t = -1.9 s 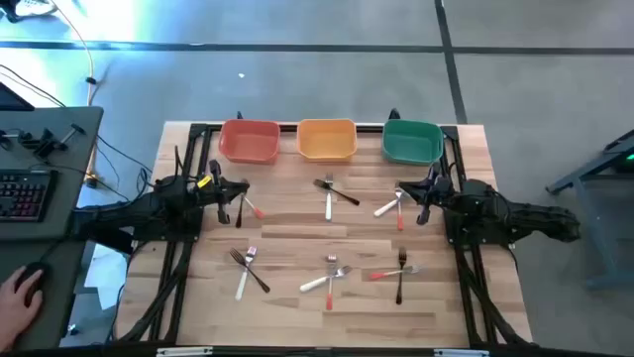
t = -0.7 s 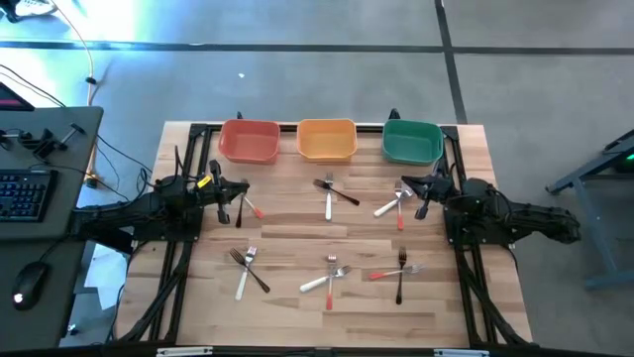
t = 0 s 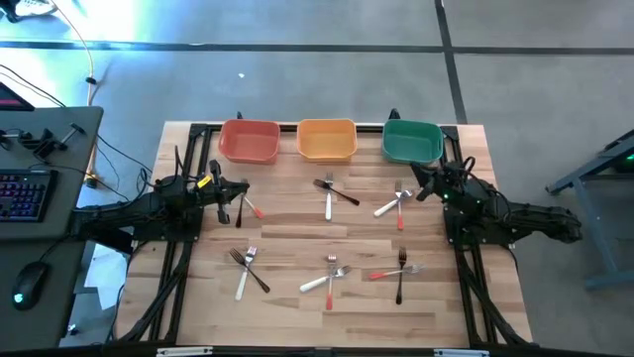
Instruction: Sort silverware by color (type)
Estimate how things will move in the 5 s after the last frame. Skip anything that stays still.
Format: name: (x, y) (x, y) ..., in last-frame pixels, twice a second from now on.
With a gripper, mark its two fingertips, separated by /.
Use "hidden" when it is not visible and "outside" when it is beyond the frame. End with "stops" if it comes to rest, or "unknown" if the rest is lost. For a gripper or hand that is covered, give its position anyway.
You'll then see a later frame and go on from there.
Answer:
robot's right gripper: (411, 162)/(411, 162) (420, 152)/(420, 152) (390, 172)/(390, 171) (360, 177)/(360, 177) (334, 194)/(338, 187) (333, 196)/(335, 191) (337, 195)/(337, 194) (342, 188)/(342, 188) (396, 147)/(396, 147) (409, 137)/(409, 137) (405, 139)/(405, 139)

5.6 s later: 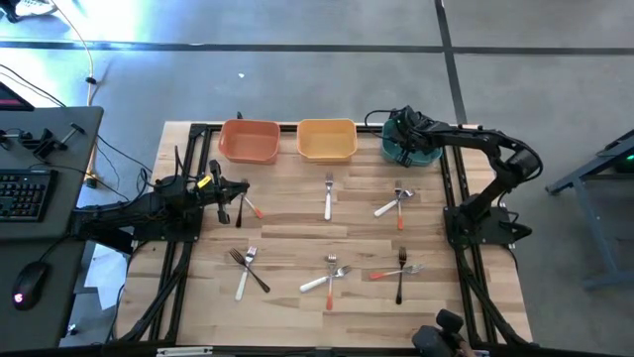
robot's left gripper: (250, 186)/(250, 186) (250, 186)/(250, 186) (250, 186)/(250, 186) (249, 185)/(249, 185) (251, 190)/(251, 190) (249, 192)/(249, 192) (246, 186)/(246, 186) (232, 167)/(232, 167) (265, 185)/(265, 185) (267, 201)/(267, 201) (263, 222)/(263, 222)
robot's right gripper: (407, 142)/(407, 142) (403, 136)/(403, 136) (407, 139)/(409, 135) (381, 132)/(381, 132) (352, 144)/(352, 144) (342, 163)/(342, 163) (340, 171)/(340, 171) stops

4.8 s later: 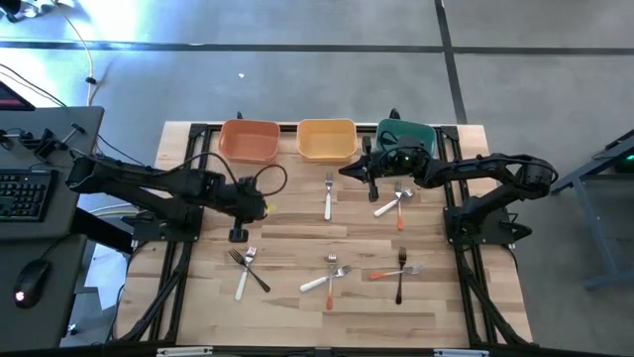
robot's left gripper: (262, 216)/(262, 216) (262, 224)/(262, 224) (262, 214)/(260, 220) (259, 206)/(257, 213) (257, 208)/(256, 210) (261, 205)/(261, 205) (299, 175)/(299, 175) (323, 127)/(323, 127) (333, 136)/(333, 136) (332, 139)/(333, 141) (335, 141)/(335, 142)

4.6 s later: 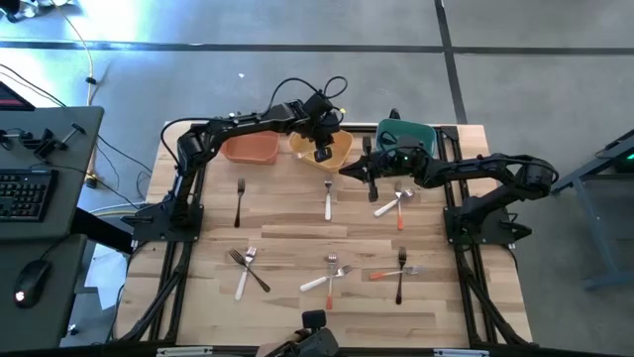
robot's left gripper: (332, 139)/(332, 142) (334, 141)/(334, 141) (308, 156)/(308, 156) (281, 167)/(281, 167) (275, 170)/(275, 170) (277, 184)/(277, 184) (278, 189)/(278, 189) (278, 181)/(278, 181) (274, 163)/(274, 163) (271, 157)/(271, 157) (270, 156)/(270, 156)
robot's right gripper: (340, 172)/(340, 172) (340, 171)/(340, 171) (341, 166)/(341, 166) (341, 166)/(341, 166) (341, 166)/(341, 166) (344, 159)/(344, 159) (343, 160)/(343, 160) (332, 176)/(332, 176) (336, 165)/(336, 165) (345, 158)/(345, 158) (351, 160)/(351, 160)

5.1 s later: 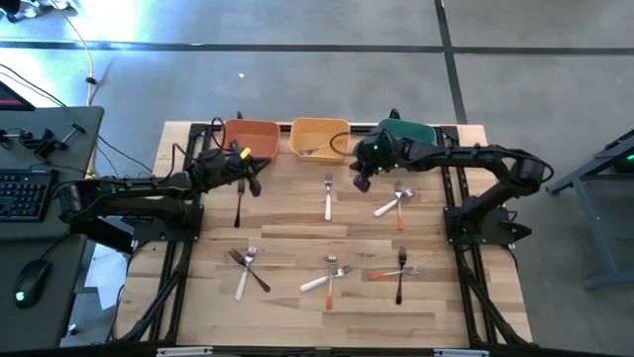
white-handled fork: (393, 203) (393, 203) (393, 203) (393, 203) (391, 204) (371, 205) (352, 202) (339, 199) (339, 199) (338, 198) hidden
robot's left gripper: (272, 161)/(272, 161) (275, 192)/(275, 192) (276, 197)/(276, 197) (276, 197)/(276, 197) (276, 198)/(276, 198) (283, 202)/(283, 202) (310, 197)/(311, 203) (337, 197)/(336, 209) (345, 206)/(344, 212) (332, 192)/(332, 193) (265, 151)/(265, 152)
robot's right gripper: (350, 168)/(350, 168) (373, 212)/(374, 212) (388, 209)/(388, 199) (390, 210)/(389, 203) (387, 205)/(387, 204) (367, 207)/(367, 207) (341, 189)/(341, 189) (340, 199)/(340, 199) (340, 200)/(340, 199) (340, 196)/(341, 187) (341, 193)/(341, 189)

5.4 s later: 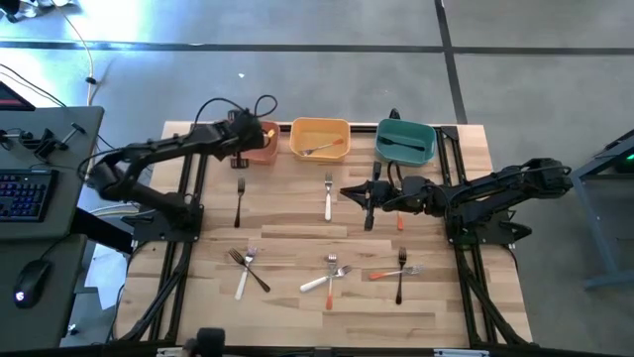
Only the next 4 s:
robot's left gripper: (245, 135)/(245, 136) (245, 135)/(245, 138) (245, 135)/(245, 138) (245, 133)/(245, 137) (262, 139)/(262, 140) (282, 170)/(282, 170) (279, 194)/(279, 194) stops
robot's right gripper: (341, 191)/(341, 191) (341, 191)/(341, 191) (341, 191)/(341, 191) (341, 192)/(341, 192) (341, 192)/(341, 192) (341, 191)/(341, 191) (343, 189)/(343, 189) (346, 200)/(347, 199) (354, 203)/(357, 196)

